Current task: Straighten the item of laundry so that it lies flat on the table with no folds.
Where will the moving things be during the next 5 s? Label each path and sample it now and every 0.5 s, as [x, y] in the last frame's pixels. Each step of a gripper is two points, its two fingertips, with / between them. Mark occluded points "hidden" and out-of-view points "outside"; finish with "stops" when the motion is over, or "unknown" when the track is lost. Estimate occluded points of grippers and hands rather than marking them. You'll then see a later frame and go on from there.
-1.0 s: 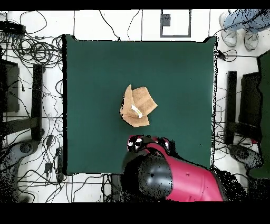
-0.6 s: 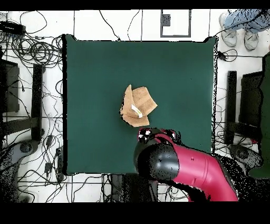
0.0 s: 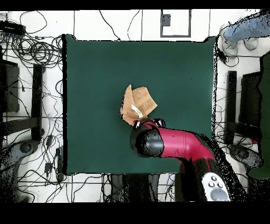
tan towel: [138, 106] [137, 105] [135, 101] [133, 98] [131, 96] [130, 95] [130, 94] [128, 95] [127, 97] [127, 98] [126, 101]
robot gripper: [140, 124]/[152, 124] [135, 115]/[146, 115] [135, 106]/[144, 106] [136, 102]/[140, 102] [135, 101]/[138, 101] [133, 99]/[136, 99] [131, 98]/[133, 98] [122, 101]/[125, 101] [114, 105]/[116, 106] [115, 110]/[117, 112] [109, 118]/[111, 120]

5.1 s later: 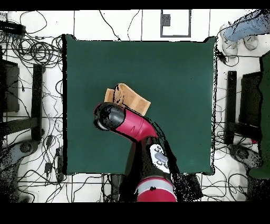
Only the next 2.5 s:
tan towel: [126, 101] [124, 106] [122, 111] [119, 118] [116, 125] [115, 127]
robot gripper: [108, 119]/[110, 121] [105, 126]/[107, 128] [107, 132]/[109, 134] [105, 139]/[107, 141] [101, 144]/[103, 146] [101, 147]/[103, 148]

